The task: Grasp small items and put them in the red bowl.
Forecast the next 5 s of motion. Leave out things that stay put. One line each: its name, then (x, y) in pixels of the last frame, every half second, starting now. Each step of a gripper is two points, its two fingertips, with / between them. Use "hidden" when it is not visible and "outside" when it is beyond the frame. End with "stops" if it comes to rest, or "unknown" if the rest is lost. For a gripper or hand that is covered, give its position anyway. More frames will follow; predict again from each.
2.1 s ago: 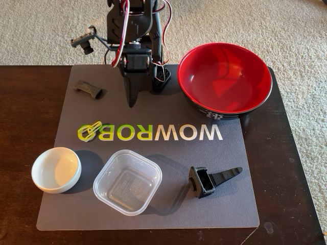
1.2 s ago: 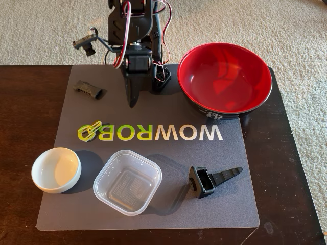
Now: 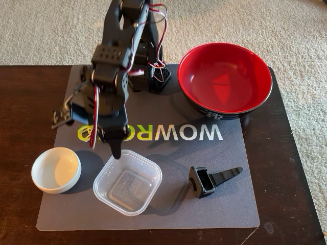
clear plastic container: (128, 183) (128, 180) (151, 154) (204, 103) (230, 80) (221, 86) stops
black tapered plastic part: (210, 180) (210, 180) (210, 180) (210, 180) (210, 180) (210, 180) (210, 180) (210, 180) (207, 183) (222, 147) (242, 82)
black robot gripper: (119, 145)/(117, 159) (123, 151)/(124, 165) (136, 135)/(138, 139) (174, 97)/(180, 95) (198, 89)/(212, 82) (192, 97)/(217, 98) (171, 140)/(199, 144) (174, 174)/(199, 177) (185, 188)/(201, 187) (202, 147)/(210, 147) (219, 86)/(225, 83)

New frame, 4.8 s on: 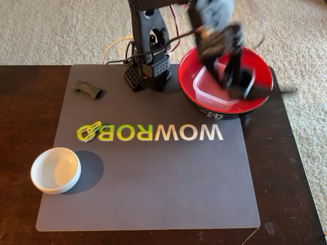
black tapered plastic part: (251, 87) (228, 75) (227, 77) (225, 80) (224, 82) (224, 82) (224, 82) (224, 82) (224, 82) (225, 82) (228, 85)
small white bowl: (56, 170) (56, 170) (56, 170) (56, 170) (56, 170) (56, 170) (57, 169) (107, 162) (158, 135) (201, 96) (217, 80)
black robot gripper: (223, 88)/(228, 87) (213, 83)/(221, 78) (159, 97)/(163, 99) (105, 110)/(105, 119) (60, 126)/(56, 140) (60, 139)/(56, 155) (62, 148)/(61, 157) (103, 143)/(103, 149) (145, 123)/(148, 125) (181, 96)/(189, 92) (193, 89)/(207, 80)

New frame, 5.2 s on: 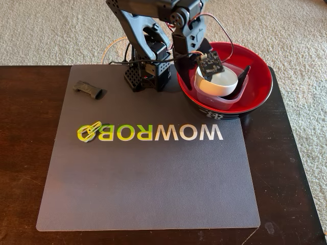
yellow-green rubber band: (90, 131) (90, 131) (90, 131) (90, 131) (89, 134) (85, 129) (85, 125) (125, 114) (208, 76) (226, 71) (218, 80)
black robot gripper: (191, 90)/(209, 81) (190, 85)/(215, 80) (106, 103)/(108, 115) (90, 112)/(98, 121) (85, 123)/(93, 129) (85, 123)/(88, 127) (86, 118)/(88, 121) (125, 108)/(127, 109) (203, 73)/(206, 72) (226, 61)/(235, 57) (203, 71)/(220, 66)

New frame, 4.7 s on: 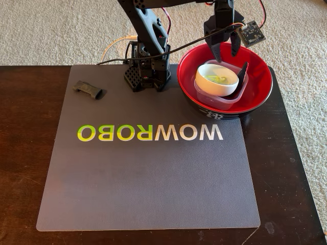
flat dark gray clip: (88, 89) (88, 89) (88, 89) (88, 89) (88, 89) (88, 89) (115, 96) (143, 103) (169, 105) (190, 85) (207, 70)
black robot gripper: (220, 62)/(234, 56) (191, 78)/(210, 73) (79, 76)/(69, 85) (89, 66)/(83, 77) (83, 76)/(78, 87) (86, 84)/(81, 99) (112, 92)/(110, 103) (138, 101)/(140, 107) (163, 104)/(169, 106) (186, 85)/(197, 85) (205, 72)/(221, 68)

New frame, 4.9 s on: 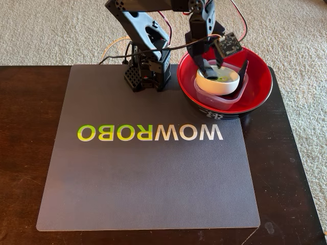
flat dark gray clip: (207, 70) (208, 72) (208, 75) (209, 76) (214, 76) (218, 75) stops
black robot gripper: (204, 71)/(220, 68) (207, 75)/(225, 70) (211, 79)/(230, 73) (213, 83)/(234, 76) (211, 84)/(232, 82) (209, 85)/(230, 88) (179, 110)/(192, 113) (143, 140)/(145, 143) (126, 142)/(126, 146) (126, 143)/(126, 147) (137, 141)/(137, 144)

